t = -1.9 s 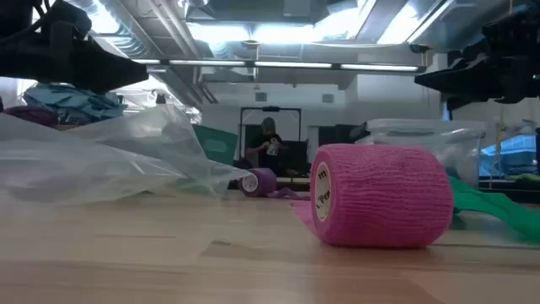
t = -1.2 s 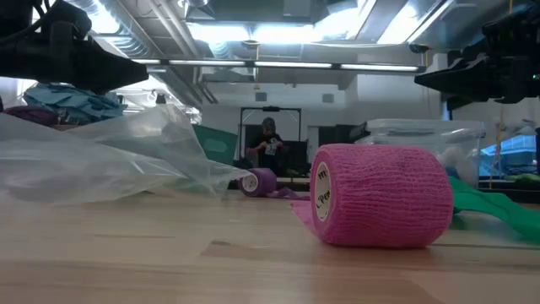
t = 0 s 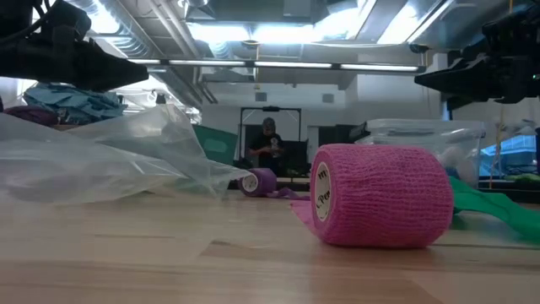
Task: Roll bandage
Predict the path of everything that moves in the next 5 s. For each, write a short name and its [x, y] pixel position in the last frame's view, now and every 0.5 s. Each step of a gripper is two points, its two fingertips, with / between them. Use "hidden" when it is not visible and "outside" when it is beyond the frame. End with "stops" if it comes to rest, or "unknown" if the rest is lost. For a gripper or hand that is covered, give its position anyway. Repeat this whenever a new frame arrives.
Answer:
teal pouch: [201, 155] [201, 155] [201, 155] [201, 155] [201, 155] [201, 155] [201, 155] [199, 155] [192, 156] [186, 157] [184, 157]
robot's left gripper: [149, 77]/[147, 73] [148, 48]/[144, 28] [147, 38]/[142, 16] outside [260, 47]/[262, 43] [257, 101]/[257, 101] [254, 122]/[254, 122] [256, 149]/[256, 149] [238, 155]/[238, 155] [241, 145]/[241, 145] [230, 74]/[230, 74]
robot's right gripper: [422, 84]/[415, 83] [423, 71]/[416, 73] [429, 38]/[421, 44] [435, 18]/[425, 29] [428, 29]/[418, 40] [405, 57]/[399, 64] [373, 83]/[372, 84] [366, 117]/[365, 117] [366, 124]/[366, 124] [362, 120]/[361, 120] [360, 121]/[360, 121]

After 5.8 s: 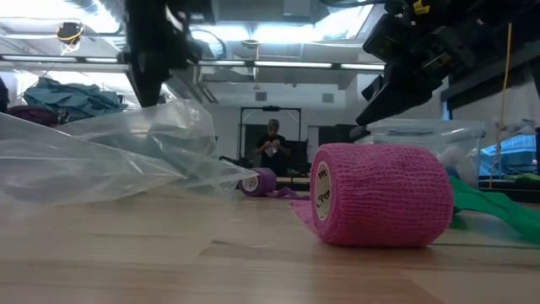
purple bandage roll: [258, 182] [258, 182] [258, 182] [258, 182] [258, 182] [258, 182] [258, 182] [271, 182] [285, 182] [293, 182] [283, 183]
teal pouch: [181, 159] [172, 159] [164, 160] stops
robot's left gripper: [152, 116]/[152, 116] [179, 138]/[179, 138] [203, 139]/[203, 139] [218, 140]/[218, 140] [242, 153]/[242, 153] [250, 158]/[250, 158] [248, 165]/[248, 165] [257, 176]/[257, 176] [282, 167]/[282, 167] [293, 153]/[293, 153] [258, 167]/[258, 167]
robot's right gripper: [359, 121]/[359, 122] [359, 121]/[359, 121] [358, 122]/[358, 122] [385, 150]/[385, 151] [397, 169]/[397, 169] [391, 197]/[391, 197] [393, 205]/[393, 205] [391, 204]/[391, 204] [411, 206]/[411, 206] [418, 207]/[418, 207] [416, 207]/[416, 207]

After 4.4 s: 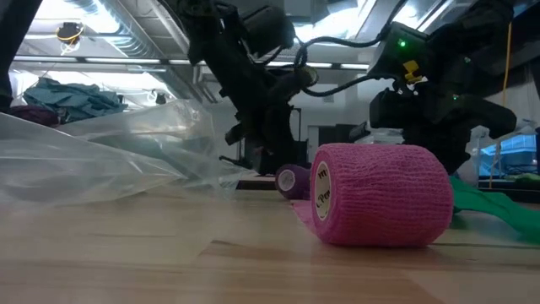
robot's left gripper: [295, 158]/[295, 158] [264, 163]/[264, 163] [271, 180]/[271, 180] [329, 146]/[329, 146] [300, 165]/[300, 165] [314, 171]/[314, 171] [319, 175]/[319, 175] [360, 152]/[360, 152] [350, 131]/[350, 131] [277, 115]/[277, 115] [274, 114]/[274, 114]
robot's right gripper: [418, 207]/[418, 207] [417, 207]/[417, 207] [416, 206]/[416, 206] [417, 207]/[417, 207] [419, 207]/[419, 207] [414, 204]/[414, 204] [391, 189]/[391, 189] [389, 188]/[389, 188] [357, 156]/[357, 156] [334, 153]/[334, 153] [351, 171]/[351, 171]

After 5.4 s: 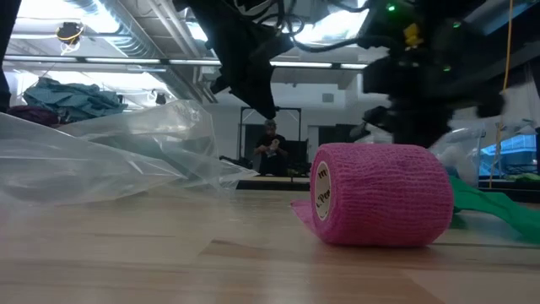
robot's left gripper: [273, 116]/[273, 116] [273, 116]/[273, 116] [274, 115]/[274, 115] [277, 113]/[277, 113] [277, 113]/[277, 113] [277, 113]/[277, 113] [275, 114]/[276, 114] [267, 102]/[276, 98] [201, 26]/[205, 13] outside [64, 30]/[61, 19]
robot's right gripper: [402, 175]/[402, 175] [436, 178]/[436, 178] [424, 152]/[424, 152] [392, 153]/[392, 153] [431, 172]/[431, 172] [416, 167]/[416, 167] [416, 167]/[416, 167] [419, 165]/[407, 164] [422, 164]/[398, 166] [380, 120]/[357, 131] [326, 33]/[308, 51]

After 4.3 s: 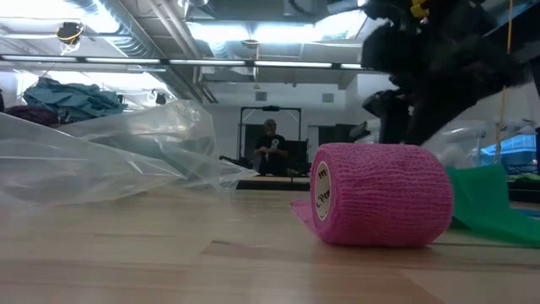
robot's left gripper: outside [68, 1]/outside [9, 55]/outside outside outside outside outside outside outside outside outside
robot's right gripper: [405, 148]/[381, 154] [343, 66]/[323, 81] [321, 19]/[302, 36] [318, 22]/[300, 39] [318, 22]/[300, 39] [316, 25]/[300, 41] [316, 25]/[300, 41] [316, 25]/[300, 41] [316, 25]/[300, 41] [316, 26]/[299, 40] [318, 28]/[298, 36]

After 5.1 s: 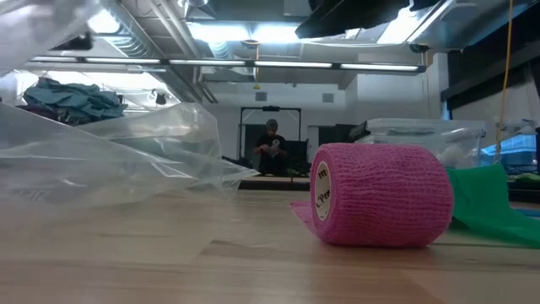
small clear plastic bag: [25, 21] [154, 51] [218, 35] [243, 13] [243, 7] [240, 3] [228, 2] [207, 2] [216, 3] [226, 5] [238, 10]
robot's right gripper: [318, 27]/[297, 35] [297, 25]/[283, 24] [304, 43]/[290, 17] [305, 41]/[293, 14] [307, 41]/[295, 15] [290, 17]/outside [286, 2]/outside outside outside outside outside

